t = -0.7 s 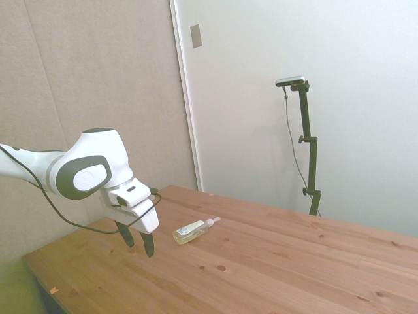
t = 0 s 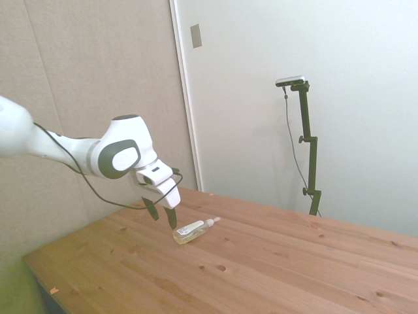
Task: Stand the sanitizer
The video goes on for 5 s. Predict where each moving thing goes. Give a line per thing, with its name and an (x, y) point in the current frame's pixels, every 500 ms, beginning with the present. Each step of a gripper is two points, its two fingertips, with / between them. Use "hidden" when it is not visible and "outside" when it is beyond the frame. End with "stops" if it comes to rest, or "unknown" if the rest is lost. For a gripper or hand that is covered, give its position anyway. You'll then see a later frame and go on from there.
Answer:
clear sanitizer pump bottle: (193, 232) (193, 232) (193, 232) (193, 232) (193, 232) (194, 232) (194, 233) (199, 227) (207, 214) (215, 209) (220, 208)
gripper: (175, 225)/(159, 217) (204, 210)/(191, 203) (217, 216)/(205, 209) (222, 222)/(210, 215) (223, 225)/(211, 218) (223, 225)/(215, 220) (220, 225)/(217, 223) (222, 213)/(222, 213) (220, 190)/(219, 189) (225, 184)/(224, 184) (226, 186)/(226, 186)

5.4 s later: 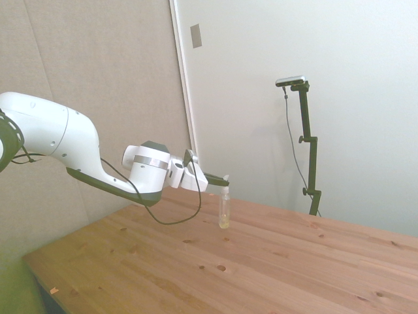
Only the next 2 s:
gripper: (225, 183)/(225, 183) (226, 188)/(224, 185) (225, 196)/(220, 190) (210, 201)/(203, 192) (189, 211)/(178, 204)

